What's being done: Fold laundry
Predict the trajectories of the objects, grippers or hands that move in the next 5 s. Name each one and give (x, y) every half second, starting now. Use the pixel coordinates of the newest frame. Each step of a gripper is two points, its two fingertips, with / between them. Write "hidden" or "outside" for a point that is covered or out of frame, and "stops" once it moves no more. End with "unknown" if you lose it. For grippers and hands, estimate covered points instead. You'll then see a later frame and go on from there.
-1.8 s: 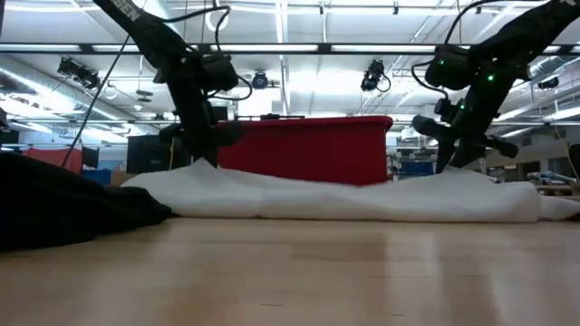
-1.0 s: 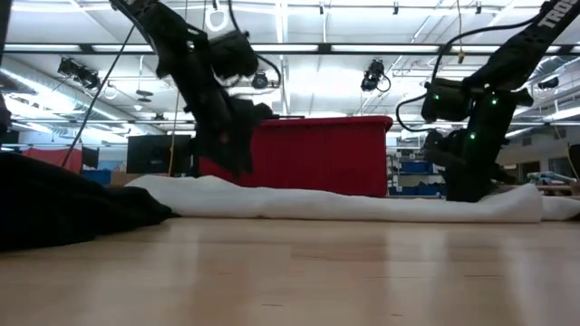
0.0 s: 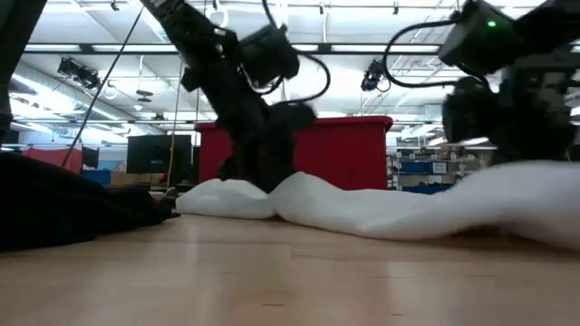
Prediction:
white towel: (408, 206) (385, 215) (396, 220) (406, 225) (408, 226) (408, 226) (408, 226) (409, 226) (416, 225) (430, 227) (428, 226)
black garment: (65, 205) (65, 205) (65, 205) (65, 205) (65, 205) (67, 205) (73, 207) stops
robot's left gripper: (289, 202)/(300, 197) (237, 189)/(253, 186) (253, 195)/(268, 191) (240, 136)/(251, 129) (211, 173)/(231, 156) (241, 217)/(286, 174) (275, 234)/(316, 198) (256, 231)/(287, 211) (275, 224)/(300, 205) (286, 213)/(296, 205) (272, 224)/(291, 210)
robot's right gripper: (528, 204)/(528, 206) (491, 186)/(491, 190) (540, 232)/(541, 234) (503, 171)/(507, 178) (452, 157)/(457, 167) (388, 150)/(399, 167) (392, 158)/(404, 174) (395, 181)/(407, 197) (402, 189)/(415, 204) (389, 205)/(401, 222) (382, 196)/(401, 211)

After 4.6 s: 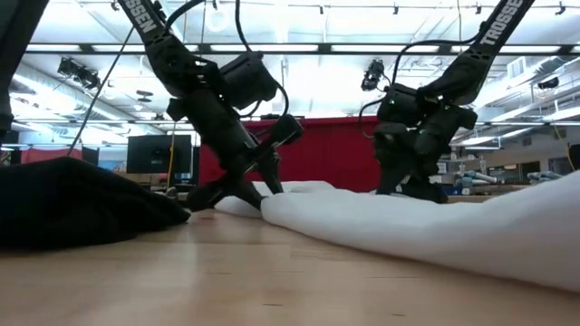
white towel: (428, 226) (428, 225) (428, 225) (421, 219) (377, 171) (316, 87) (341, 126) (363, 164) (370, 192) stops
robot's left gripper: (279, 218)/(290, 210) (271, 226)/(289, 213) (269, 226)/(286, 216) (274, 237)/(275, 236) (280, 124)/(280, 124) outside (297, 74)/(297, 74) (303, 109)/(303, 109) (309, 180)/(315, 174) (310, 105)/(316, 94) (327, 147)/(331, 134)
robot's right gripper: (382, 204)/(397, 221) (385, 191)/(404, 203) (373, 207)/(389, 221) (373, 219)/(374, 221) (355, 106)/(355, 107) (364, 6)/(364, 7) (419, 88)/(419, 89) (399, 122)/(400, 123) (405, 177)/(419, 182) (390, 138)/(402, 148) (375, 151)/(384, 158)

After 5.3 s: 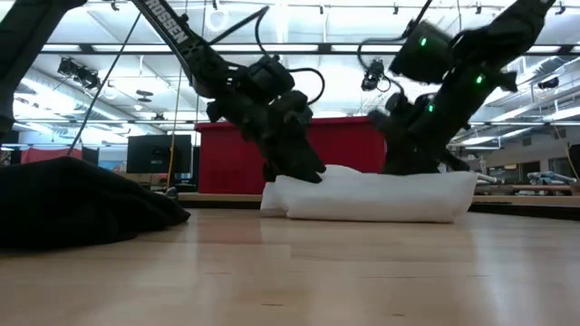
white towel: (370, 196) (363, 197) (363, 197) (342, 177) (321, 158) (273, 148) (186, 150) (99, 152) (86, 154) (91, 156) (91, 156)
robot's left gripper: (321, 181)/(326, 171) (312, 156)/(319, 144) (294, 175)/(316, 158) (304, 214)/(327, 193) (325, 188)/(326, 186) (205, 117)/(207, 115) (61, 100)/(61, 99) outside (9, 98)/(23, 86) (27, 79)/(40, 59) (55, 67)/(67, 52)
robot's right gripper: (381, 185)/(391, 189) (373, 187)/(384, 194) (403, 161)/(426, 173) (383, 198)/(412, 217) (378, 199)/(381, 203) (290, 122)/(293, 129) (162, 113)/(166, 122) (150, 140)/(172, 177) (194, 81)/(212, 119) (216, 92)/(235, 125) (217, 88)/(234, 121)

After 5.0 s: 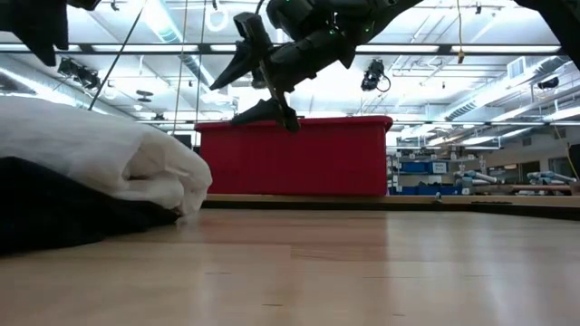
robot's left gripper: (55, 67)/(67, 52) (116, 41)/(127, 22) (178, 41)/(191, 24) (252, 75)/(265, 60) (249, 91)/(257, 80) (258, 84)/(264, 77) (267, 120)/(274, 113) (282, 129)/(288, 121) (279, 134)/(283, 125) (273, 131)/(274, 125) (247, 118)/(252, 116)
robot's right gripper: (217, 88)/(234, 121) (236, 35)/(245, 67) (264, 58)/(270, 79) (299, 73)/(305, 88) (330, 96)/(338, 104) (348, 97)/(358, 104) (356, 105)/(366, 113) (346, 109)/(355, 114) (334, 131)/(342, 133) (307, 165)/(319, 167) (311, 191)/(320, 192)

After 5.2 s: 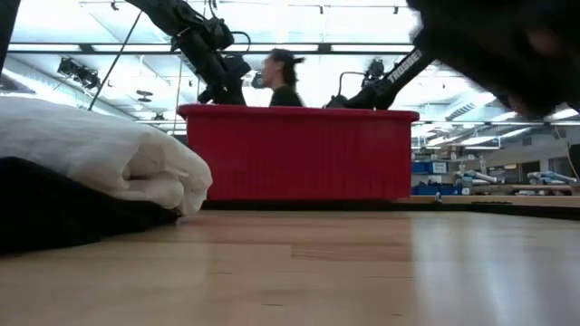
teal cloth: hidden (310, 72) (346, 26) (379, 21) hidden hidden hidden (346, 19) (346, 50) (351, 103) (365, 157)
dark grey cloth: hidden (321, 109) (343, 75) (381, 85) (381, 72) (367, 43) (325, 69) (299, 84) hidden hidden hidden
robot's left gripper: (242, 116)/(248, 114) (241, 104)/(246, 101) (254, 90)/(259, 84) (288, 29)/(294, 19) (308, 30)/(316, 17) (333, 32)/(344, 15) (316, 52)/(316, 51) (246, 90)/(246, 90) (243, 92)/(253, 85) (266, 88)/(271, 80) (268, 115)/(270, 107)
robot's right gripper: (313, 179)/(315, 179) (316, 83)/(318, 85) (344, 13)/(345, 17) (403, 25)/(403, 29) outside/(390, 1) outside (347, 1)/(347, 6) (367, 10)/(369, 13) (347, 48)/(349, 53) (364, 88)/(365, 93) (374, 144)/(377, 149)

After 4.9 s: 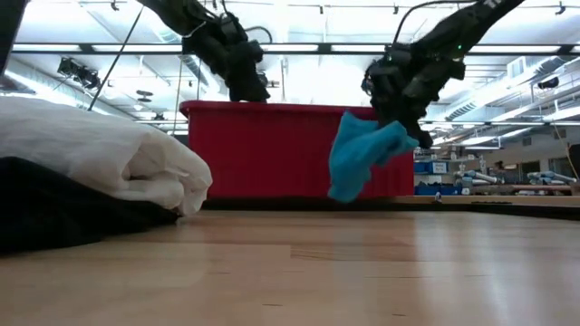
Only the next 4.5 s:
teal cloth: (365, 152) (367, 162) (376, 147) (387, 150) (399, 174) (410, 197) (414, 206) (413, 207) (407, 202) (426, 127)
robot's left gripper: (269, 109)/(270, 101) (269, 135)/(272, 129) (264, 92)/(270, 87) (265, 74)/(273, 63) (325, 83)/(336, 70) (360, 154)/(360, 151) (382, 154)/(377, 152) (325, 143)/(324, 137) (313, 126)/(312, 118) (298, 23)/(296, 9)
robot's right gripper: (374, 139)/(377, 143) (374, 144)/(379, 152) (382, 144)/(391, 155) (387, 122)/(393, 134) (421, 144)/(425, 156) (429, 153)/(434, 160) (434, 144)/(427, 151) (452, 205)/(437, 205) (433, 224)/(432, 224) outside/(397, 1)

